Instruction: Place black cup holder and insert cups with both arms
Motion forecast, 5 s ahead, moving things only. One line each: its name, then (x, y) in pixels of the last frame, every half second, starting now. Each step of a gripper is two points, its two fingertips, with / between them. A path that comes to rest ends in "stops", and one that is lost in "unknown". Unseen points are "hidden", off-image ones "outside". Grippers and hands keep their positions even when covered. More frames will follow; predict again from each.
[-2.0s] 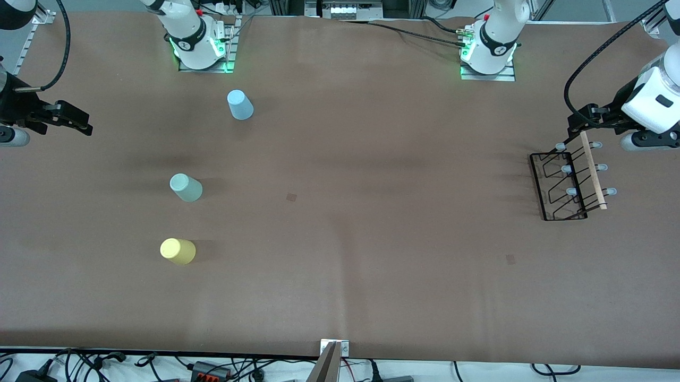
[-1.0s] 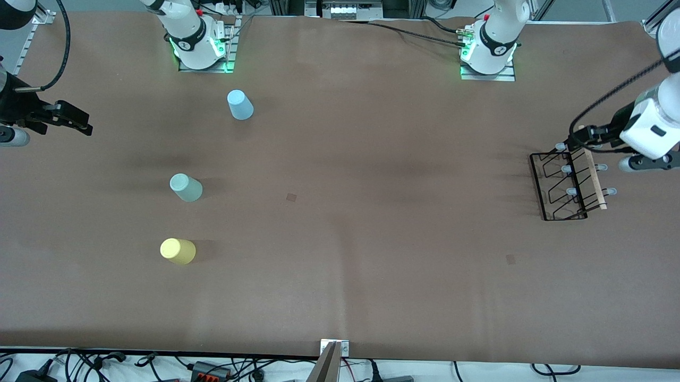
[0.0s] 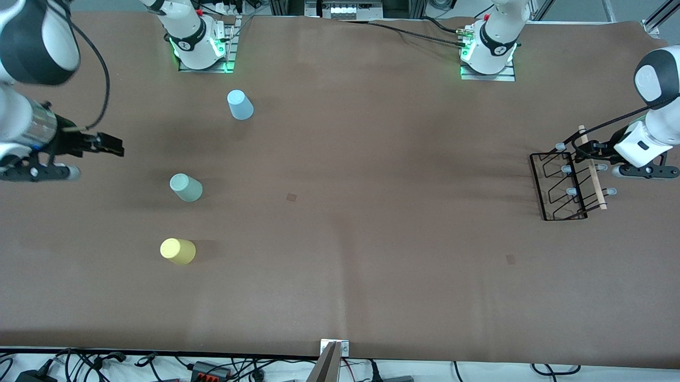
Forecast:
black wire cup holder with wooden handle: (571, 180) (571, 180) (571, 180) (567, 178) (521, 172) (475, 166) (429, 161) (384, 155) (357, 154) (352, 158) (353, 161)
robot's left gripper: (578, 160)/(610, 162) (577, 163)/(603, 165) (581, 164)/(594, 165) (585, 165)/(590, 165) (578, 163)/(584, 164) (517, 157)/(523, 158) (429, 144)/(434, 146) (370, 139)/(375, 140) (353, 141)/(358, 142) (349, 146)/(354, 147) (348, 149)/(353, 150)
robot's right gripper: (83, 154)/(121, 153) (100, 171)/(135, 170) (105, 171)/(139, 170) (106, 172)/(140, 171) (118, 179)/(150, 178) (142, 185)/(172, 183) (155, 190)/(184, 188) (160, 188)/(188, 186) (161, 188)/(189, 185) (165, 186)/(193, 184) (166, 185)/(193, 183)

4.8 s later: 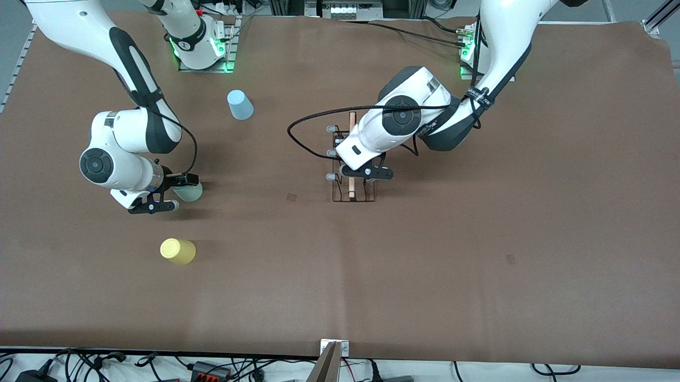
pale green cup: (186, 188) (183, 188) (179, 189) (180, 188) (202, 183) hidden hidden hidden hidden hidden hidden
robot's left gripper: (348, 149)/(353, 149) (348, 150)/(353, 150) (347, 151)/(360, 152) (360, 144)/(390, 146) (433, 152)/(469, 151) (526, 157)/(565, 154) (557, 142)/(598, 140) (553, 134)/(594, 133) (554, 135)/(595, 134) (555, 136)/(596, 135) (559, 137)/(601, 135)
robot's right gripper: (166, 185)/(193, 183) (171, 185)/(190, 184) (167, 188)/(186, 187) (161, 185)/(182, 182) (180, 182)/(202, 177) (240, 146)/(264, 141) (291, 111)/(314, 107) (313, 114)/(335, 111) (319, 118)/(340, 114) (319, 120)/(340, 116) (323, 125)/(343, 121)

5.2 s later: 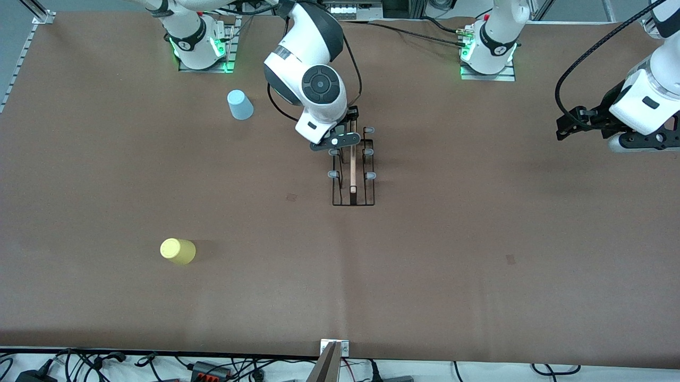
robot's right gripper: (322, 125)/(343, 122) (323, 129)/(343, 126) (320, 131)/(349, 126) (312, 127)/(344, 122) (266, 155)/(300, 157) (202, 199)/(234, 208) (172, 223)/(203, 231) (151, 244)/(181, 249) (153, 251)/(183, 252) (159, 250)/(188, 250) (160, 250)/(189, 249)

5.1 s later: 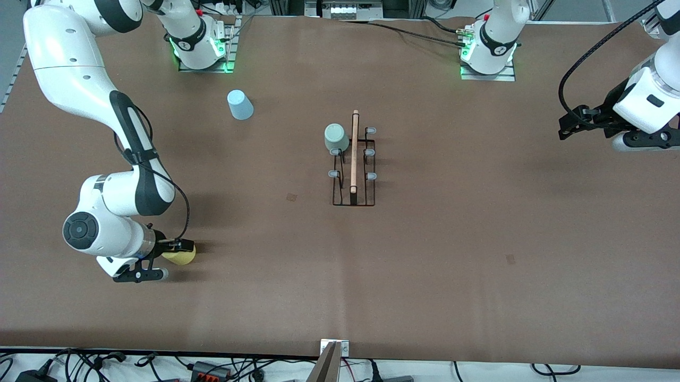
yellow cup: (177, 251) (183, 248) (202, 239) (260, 208) (309, 182) (319, 180) (328, 178) (334, 178) stops
robot's right gripper: (161, 250)/(189, 249) (164, 249)/(185, 247) (179, 242)/(201, 237) (250, 204)/(273, 203) (298, 177)/(322, 178) (314, 173)/(336, 175) (320, 175)/(342, 177) (323, 175)/(345, 177) (322, 179)/(344, 181) (323, 179)/(344, 181) (315, 180)/(345, 184)

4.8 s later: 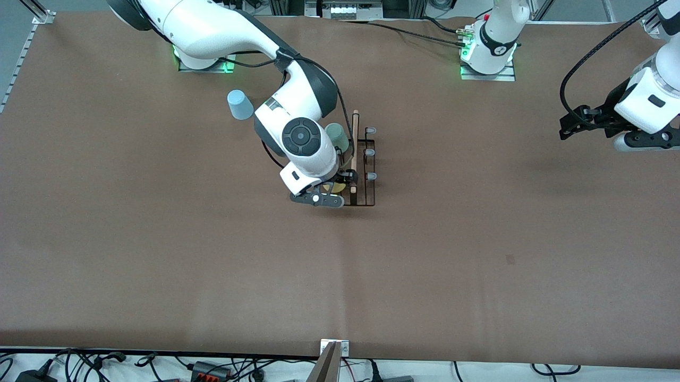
robot's right gripper: (317, 179)/(346, 183) (306, 177)/(339, 181) (269, 183)/(304, 190) (216, 186)/(252, 190) (167, 186)/(206, 190) (65, 186)/(108, 186) (33, 178)/(77, 179) (44, 162)/(86, 163) (42, 143)/(84, 145) stops

